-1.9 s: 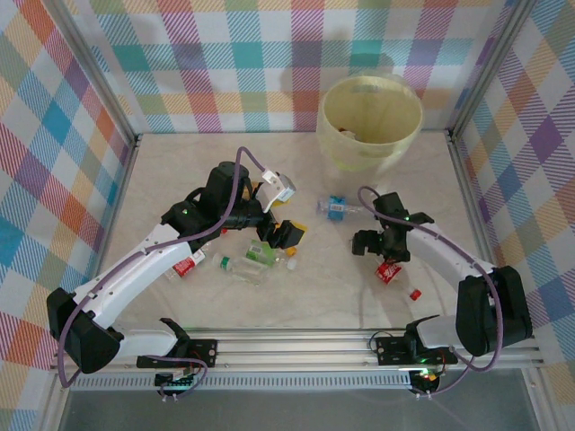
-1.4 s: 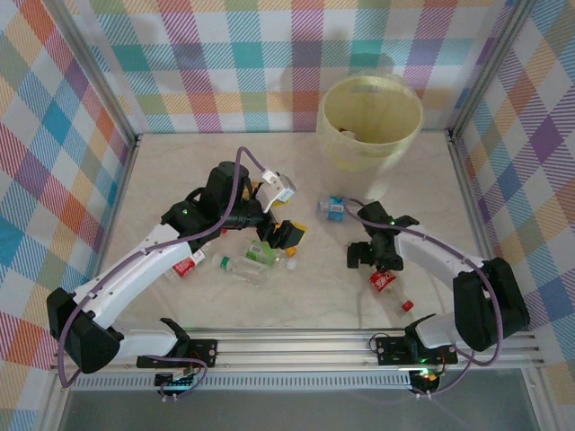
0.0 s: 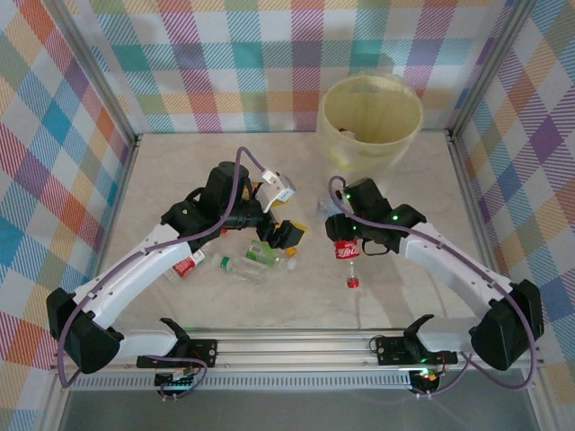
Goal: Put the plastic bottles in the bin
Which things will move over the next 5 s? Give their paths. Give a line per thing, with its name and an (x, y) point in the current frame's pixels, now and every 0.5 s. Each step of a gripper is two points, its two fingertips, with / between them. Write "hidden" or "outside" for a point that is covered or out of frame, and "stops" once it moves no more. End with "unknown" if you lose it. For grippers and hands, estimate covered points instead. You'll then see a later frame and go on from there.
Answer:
clear cola bottle with red label: (345, 244) (355, 168) (367, 103) (385, 85) (392, 93) (382, 117) (378, 131) (375, 138) stops
robot's right gripper: (331, 227)/(346, 224) (334, 154)/(349, 151) (363, 80)/(377, 83) (387, 66)/(399, 74) (392, 75)/(407, 82) (375, 102)/(392, 105) (373, 112)/(397, 116) (378, 97)/(407, 102) (380, 116)/(410, 118) (358, 194)/(384, 194) (351, 201)/(377, 207)

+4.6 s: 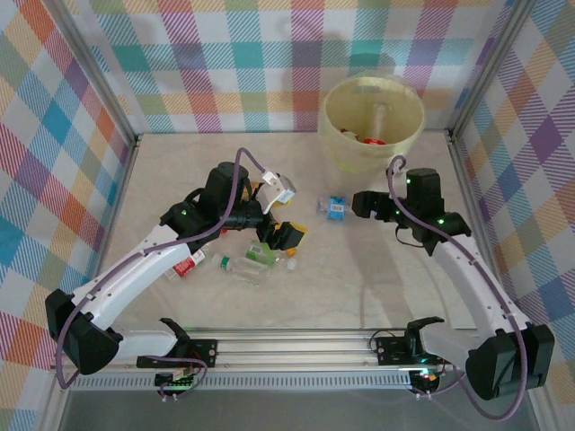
water bottle with blue label: (347, 210) (346, 210) (346, 210) (339, 211) (338, 210) (337, 210) (333, 211) (330, 212) (326, 217) (322, 217) (319, 201)
robot's left gripper: (291, 203)/(306, 232) (291, 203)/(306, 231) (291, 203)/(306, 232) (291, 203)/(306, 231) (291, 203)/(306, 231) (291, 203)/(306, 231) (291, 203)/(306, 231) (288, 205)/(304, 233) (289, 205)/(305, 233) (289, 203)/(305, 231) (282, 194)/(301, 224)
robot's right gripper: (356, 199)/(383, 201) (351, 200)/(377, 206) (348, 202)/(372, 208) (331, 218)/(355, 219) (333, 231)/(360, 224) (331, 222)/(358, 207) (327, 221)/(350, 202) (316, 221)/(337, 200) (313, 229)/(329, 214) (313, 223)/(328, 212) (306, 205)/(323, 195)

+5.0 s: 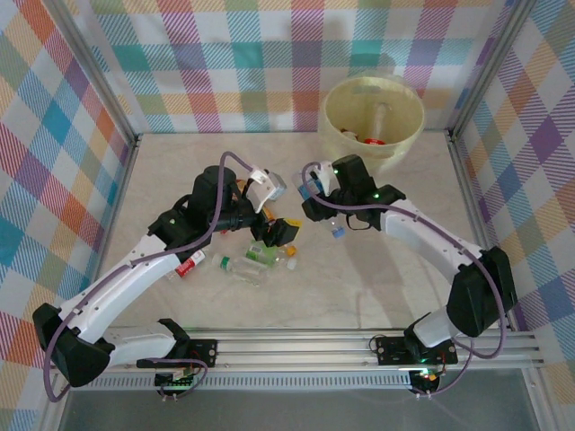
water bottle with blue label: (319, 201) (332, 150) (346, 99) (356, 83) (365, 76) (360, 101) (356, 112) stops
robot's left gripper: (282, 194)/(301, 224) (277, 190)/(298, 220) (278, 191)/(298, 220) (279, 191)/(299, 220) (279, 191)/(299, 220) (279, 191)/(299, 220) (279, 191)/(299, 220) (279, 191)/(299, 220) (275, 193)/(295, 223) (236, 212)/(262, 237) (225, 237)/(252, 258)
robot's right gripper: (306, 206)/(323, 195) (303, 158)/(323, 149) (334, 88)/(358, 88) (350, 70)/(371, 77) (359, 66)/(380, 76) (362, 79)/(387, 91) (357, 83)/(386, 94) (356, 99)/(388, 104) (319, 170)/(347, 163) (293, 208)/(319, 198) (276, 232)/(298, 223)

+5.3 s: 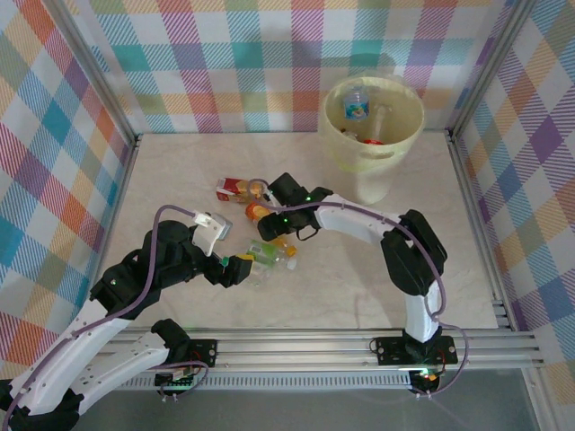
orange juice bottle: (270, 227) (270, 227) (271, 225) (274, 220) (287, 195) (306, 158) (333, 117) (363, 84) (372, 87) (386, 94) (376, 127)
robot's left gripper: (225, 236)/(252, 257) (225, 236)/(252, 257) (225, 236)/(252, 257) (226, 234)/(253, 256) (246, 215)/(272, 236) (279, 189)/(300, 215) (294, 194)/(311, 220) stops
robot's right gripper: (266, 231)/(287, 222) (265, 234)/(285, 224) (267, 237)/(286, 226) (271, 235)/(286, 226) (276, 217)/(292, 207) (297, 181)/(315, 172) (325, 127)/(345, 123) (350, 85)/(370, 86) (362, 90)/(382, 92) (374, 97)/(395, 101) (367, 103)/(394, 108)

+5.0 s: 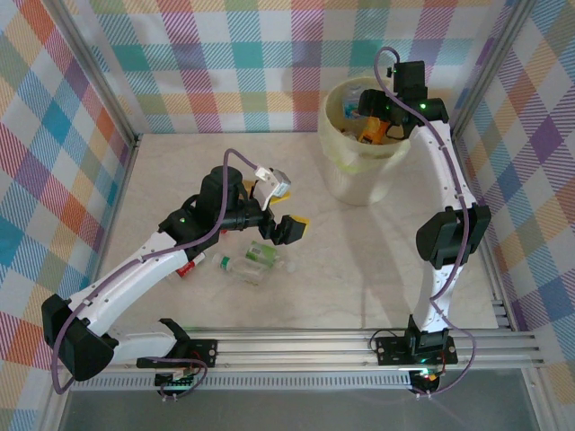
robot's left gripper: (290, 196)/(309, 222) (289, 197)/(307, 223) (284, 198)/(303, 226) (232, 213)/(257, 240) (222, 249)/(243, 277) stops
robot's right gripper: (367, 103)/(394, 108) (369, 99)/(397, 104) (354, 117)/(383, 117) (307, 199)/(333, 188) (279, 250)/(301, 237) (263, 259)/(283, 245) (259, 259)/(277, 246) (260, 260)/(278, 248) (260, 258)/(277, 246) (258, 252)/(275, 242) (259, 251)/(273, 242)

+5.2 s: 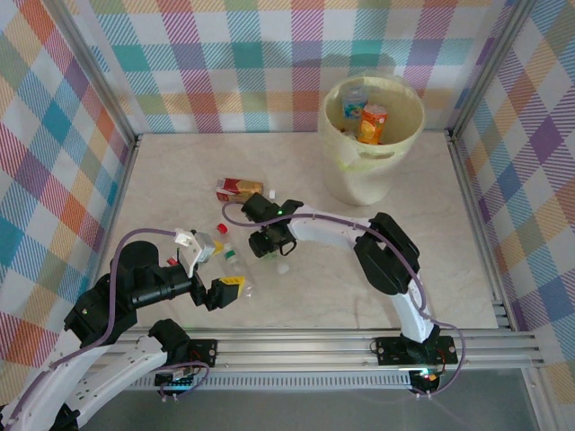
green-label bottle with white cap: (267, 244) (275, 211) (290, 172) (328, 123) (369, 94) (386, 98) (403, 102) (392, 127) (389, 133) stops
robot's left gripper: (225, 248)/(245, 278) (223, 248)/(244, 277) (223, 246)/(244, 276) (223, 246)/(243, 275) (222, 246)/(243, 275) (222, 246)/(243, 275) (222, 245)/(243, 275) (222, 245)/(243, 275) (222, 245)/(243, 274) (221, 243)/(243, 270) (217, 239)/(243, 265)
robot's right gripper: (260, 247)/(274, 239) (265, 213)/(280, 207) (279, 170)/(296, 165) (320, 116)/(339, 113) (382, 79)/(403, 81) (403, 86)/(423, 90) (403, 96)/(423, 99) (389, 103)/(412, 108) (385, 103)/(411, 108) (385, 112)/(413, 117) (326, 164)/(355, 159)

